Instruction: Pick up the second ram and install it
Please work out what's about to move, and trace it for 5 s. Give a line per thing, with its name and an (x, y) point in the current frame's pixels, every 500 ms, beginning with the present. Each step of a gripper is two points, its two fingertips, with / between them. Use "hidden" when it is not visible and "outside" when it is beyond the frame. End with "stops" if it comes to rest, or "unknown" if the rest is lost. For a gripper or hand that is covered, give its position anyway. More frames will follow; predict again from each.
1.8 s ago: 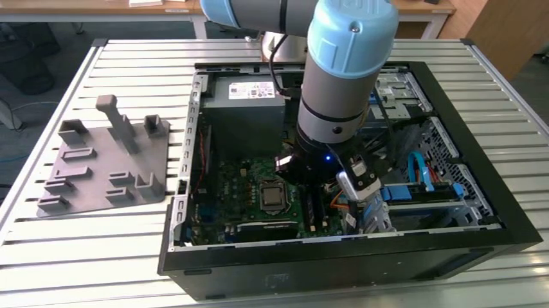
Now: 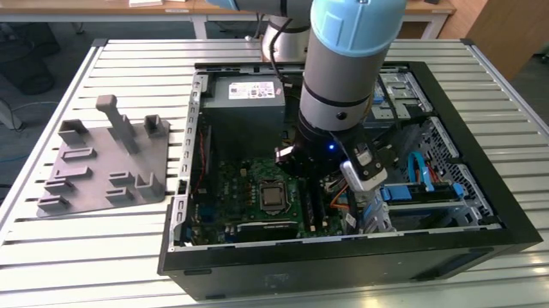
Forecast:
gripper: (314, 186)/(307, 186) (312, 183)/(310, 183) (311, 180)/(311, 180) (312, 174)/(312, 174) (312, 173)/(312, 173) (312, 173)/(312, 173) (312, 173)/(312, 173) (312, 175)/(312, 175) (311, 174)/(310, 174) (308, 171)/(308, 171) (305, 169)/(305, 169)

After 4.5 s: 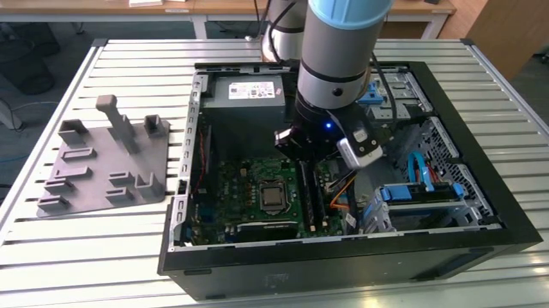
gripper: (308, 171)/(308, 171) (305, 169)/(305, 169) (303, 165)/(303, 165) (303, 166)/(303, 166) (303, 168)/(302, 168) (303, 165)/(303, 165) (304, 166)/(304, 166) (305, 175)/(305, 175) (307, 185)/(306, 185) (308, 192)/(308, 192) (309, 195)/(309, 195)

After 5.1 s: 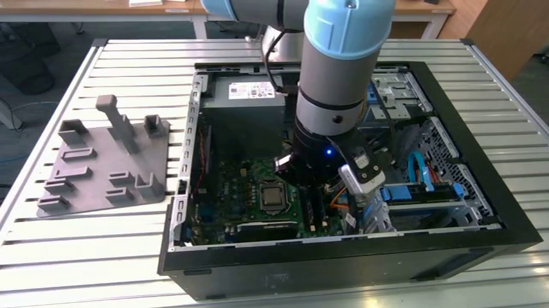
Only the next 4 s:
gripper: (310, 196)/(309, 196) (310, 200)/(310, 200) (310, 202)/(310, 202) (310, 203)/(310, 203) (311, 199)/(311, 199) (310, 193)/(310, 193) (309, 184)/(309, 184) (309, 180)/(309, 180) (310, 177)/(309, 177)

